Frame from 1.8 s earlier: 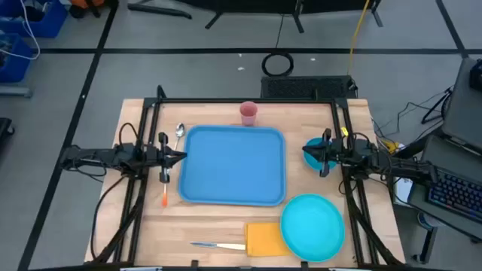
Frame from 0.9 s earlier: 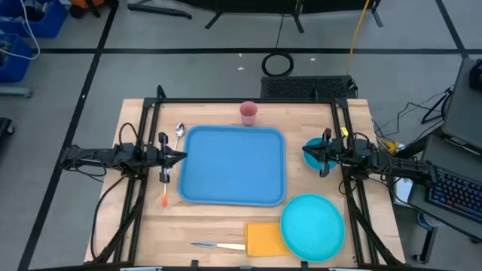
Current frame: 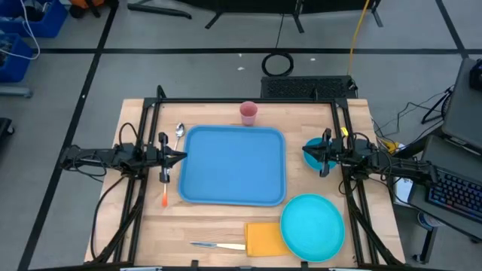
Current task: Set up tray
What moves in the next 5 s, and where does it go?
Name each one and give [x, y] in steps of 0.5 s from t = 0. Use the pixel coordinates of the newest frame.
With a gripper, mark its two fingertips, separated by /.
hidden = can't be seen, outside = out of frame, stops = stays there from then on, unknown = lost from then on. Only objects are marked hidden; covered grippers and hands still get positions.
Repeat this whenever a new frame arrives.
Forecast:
robot's right gripper: [300, 151]/[300, 151] [301, 150]/[301, 150] [303, 145]/[303, 145] [302, 162]/[302, 160] [300, 179]/[298, 171] [290, 195]/[289, 186] [291, 223]/[288, 212] [295, 241]/[292, 229] [298, 257]/[296, 245] [298, 264]/[297, 252] [299, 263]/[297, 252]

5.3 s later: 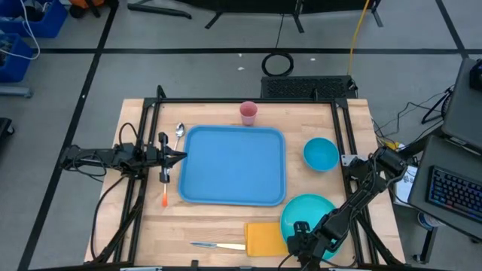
teal plate: [312, 227] [304, 224] [292, 221] [287, 216] [282, 210] [275, 202] [264, 191] [253, 181] [244, 174] [239, 169] [235, 167]
robot's right gripper: [298, 262]/[296, 252] [298, 258]/[298, 258] [299, 258]/[299, 258] [296, 250]/[296, 250] [293, 243]/[293, 243] [289, 230]/[289, 230] [277, 216]/[277, 216] [264, 206]/[264, 206] [255, 198]/[255, 198] [246, 193]/[246, 193] [242, 193]/[242, 193]

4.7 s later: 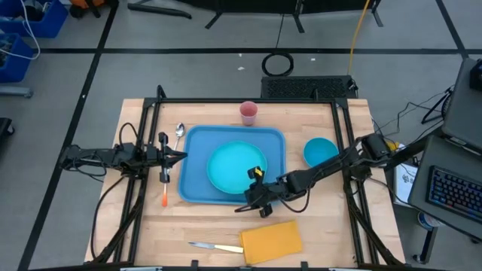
robot's right gripper: [244, 191]/[244, 191] [240, 193]/[240, 193] [240, 191]/[240, 191] [239, 195]/[239, 194] [239, 194]/[238, 189] [257, 187]/[257, 180] [281, 172]/[284, 164] [295, 166]/[301, 156] [309, 163]/[317, 154] [310, 167]/[316, 160] [311, 167]/[311, 166]

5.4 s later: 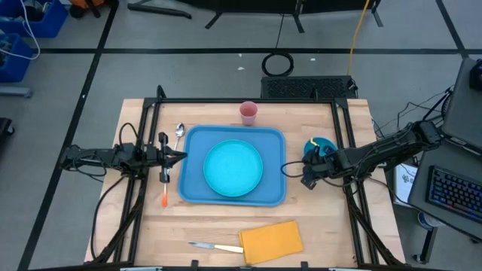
small blue bowl: [321, 154] [311, 151] [298, 147] [284, 145] [262, 151] [247, 157] [240, 162] [238, 165] stops
robot's right gripper: [309, 166]/[309, 165] [301, 164]/[301, 164] [287, 162]/[287, 162] [274, 162]/[274, 162] [259, 169]/[259, 169] [246, 174]/[246, 174] [241, 181]/[241, 181] [242, 183]/[242, 183] [242, 185]/[242, 185] [241, 181]/[241, 181] [241, 181]/[240, 181]

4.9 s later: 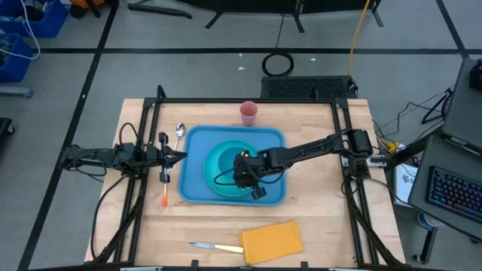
robot's right gripper: [241, 181]/[240, 181] [241, 181]/[240, 180] [240, 184]/[239, 181] [241, 182]/[239, 177] [241, 160]/[240, 155] [245, 137]/[244, 133] [248, 126]/[248, 122] [251, 123]/[251, 118] stops

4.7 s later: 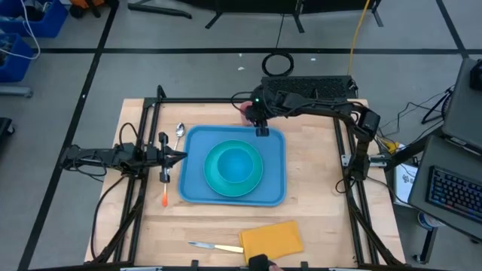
pink cup: [249, 113] [252, 113] [255, 114] hidden hidden hidden hidden [276, 143] stops
robot's right gripper: [250, 121]/[250, 114] [250, 120]/[250, 115] [254, 119]/[254, 119] [258, 119]/[258, 119] [269, 132]/[269, 132] [270, 145]/[270, 145] [271, 150]/[271, 150] stops

